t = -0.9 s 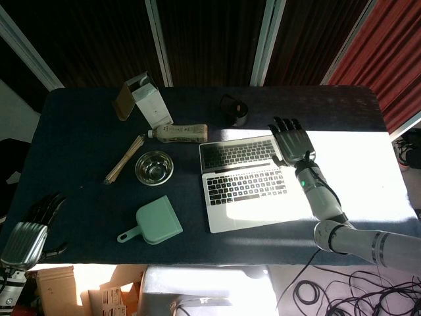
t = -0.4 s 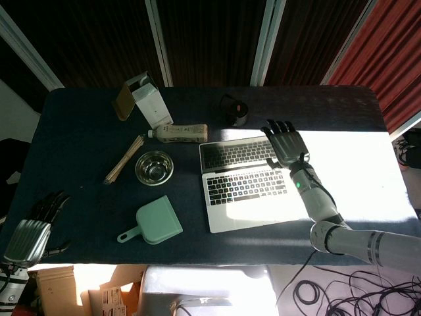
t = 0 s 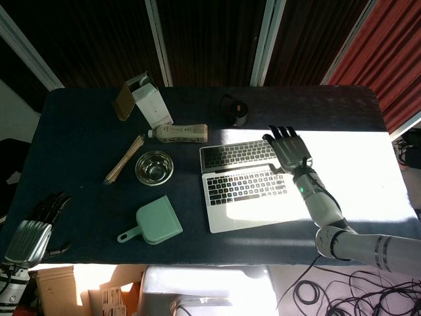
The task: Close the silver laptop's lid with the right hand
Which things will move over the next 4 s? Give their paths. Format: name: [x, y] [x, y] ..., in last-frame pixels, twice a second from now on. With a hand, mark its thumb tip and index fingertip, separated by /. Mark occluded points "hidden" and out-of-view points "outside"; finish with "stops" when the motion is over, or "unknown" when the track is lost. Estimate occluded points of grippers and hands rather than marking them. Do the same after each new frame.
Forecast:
silver laptop: [249, 186] [250, 192] [250, 195] stops
right robot hand: [270, 165]/[263, 137] [272, 182]/[261, 153] [277, 202]/[261, 174] [285, 221]/[266, 192] [286, 232]/[266, 205] [285, 241]/[266, 213] [284, 242]/[267, 213] [284, 240]/[268, 211] [348, 236]/[349, 199]

